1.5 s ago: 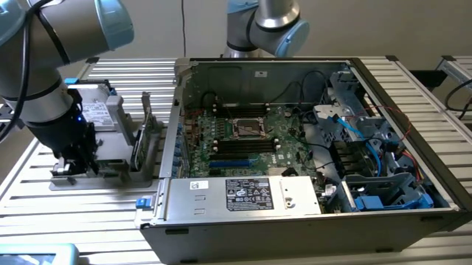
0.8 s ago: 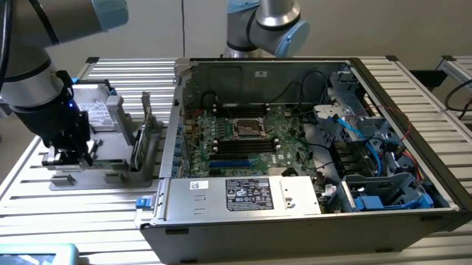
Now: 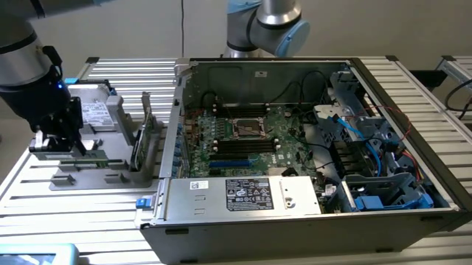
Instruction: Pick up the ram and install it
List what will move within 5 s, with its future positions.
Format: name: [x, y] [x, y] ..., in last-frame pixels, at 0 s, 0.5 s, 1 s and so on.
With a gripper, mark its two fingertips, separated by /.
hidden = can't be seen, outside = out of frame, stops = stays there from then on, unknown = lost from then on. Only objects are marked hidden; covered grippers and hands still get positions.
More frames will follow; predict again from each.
green RAM stick: [72, 155] [72, 148] [72, 141] [73, 135] [77, 127] [87, 121] [99, 117] [114, 115] [129, 114] [143, 113] [156, 113]
gripper: [79, 153]/[79, 154] [80, 146]/[80, 147] [82, 139]/[81, 140] [85, 132]/[84, 133] [90, 124]/[89, 126] [101, 118]/[100, 119] [114, 114]/[114, 116] [129, 112]/[129, 114] [144, 112]/[144, 113] [159, 111]/[159, 113] [171, 111]/[170, 112]

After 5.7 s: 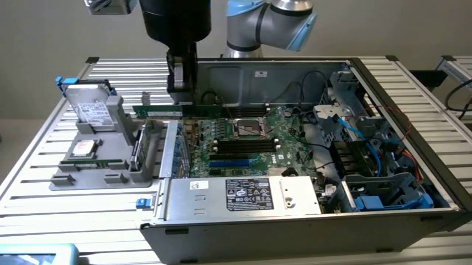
green RAM stick: [178, 111] [192, 110] [204, 108] [212, 106] [220, 103] [228, 101] [233, 95] [236, 90] [241, 88] [246, 86] [246, 86]
gripper: [191, 110]/[191, 111] [206, 108]/[206, 110] [219, 106]/[219, 108] [229, 104]/[229, 105] [232, 102]/[232, 103] [241, 99]/[241, 100] [244, 93]/[245, 94] [247, 87]/[247, 88] [252, 85]/[252, 86] [255, 84]/[255, 85] [256, 85]/[257, 86]

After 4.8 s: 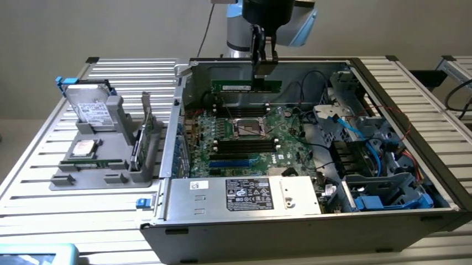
green RAM stick: [246, 86] [246, 87] [246, 88] [246, 89] [246, 91] [246, 93] [246, 95] [246, 96] [246, 97] stops
gripper: [256, 84]/[257, 85] [256, 85]/[256, 86] [256, 86]/[256, 87] [256, 87]/[256, 88] [256, 89]/[256, 90] [255, 91]/[256, 92] [255, 93]/[256, 94] [255, 94]/[256, 95] [256, 95]/[256, 97] [256, 97]/[256, 98] [256, 100]/[256, 101]

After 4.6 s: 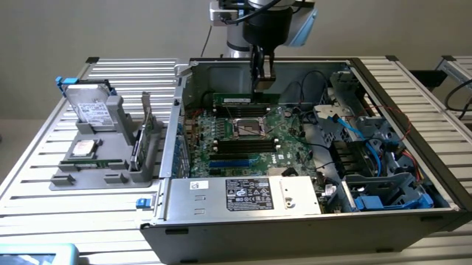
green RAM stick: [246, 99] [247, 101] [247, 104] [248, 105] [248, 106] [248, 107] [248, 108] [248, 111] [248, 114] [248, 116] [248, 118]
gripper: [256, 97]/[256, 98] [256, 100]/[256, 101] [256, 102]/[256, 103] [257, 103]/[257, 104] [257, 104]/[257, 105] [257, 104]/[257, 105] [257, 106]/[257, 107] [257, 110]/[257, 111] [257, 112]/[257, 113] [257, 114]/[257, 115] [257, 116]/[257, 117]

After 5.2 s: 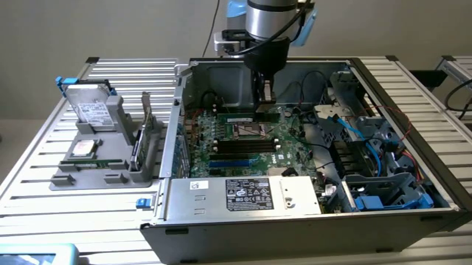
green RAM stick: [249, 119] [249, 120] [248, 121] [248, 123] [248, 124] [248, 126] [248, 127] [248, 129] [248, 130] stops
gripper: [257, 117]/[257, 118] [257, 118]/[258, 119] [257, 120]/[257, 121] [257, 122]/[257, 123] [257, 123]/[257, 124] [257, 125]/[257, 126] [256, 126]/[257, 127] [256, 128]/[256, 129] [256, 129]/[256, 130] [256, 131]/[256, 132] [256, 133]/[256, 134]

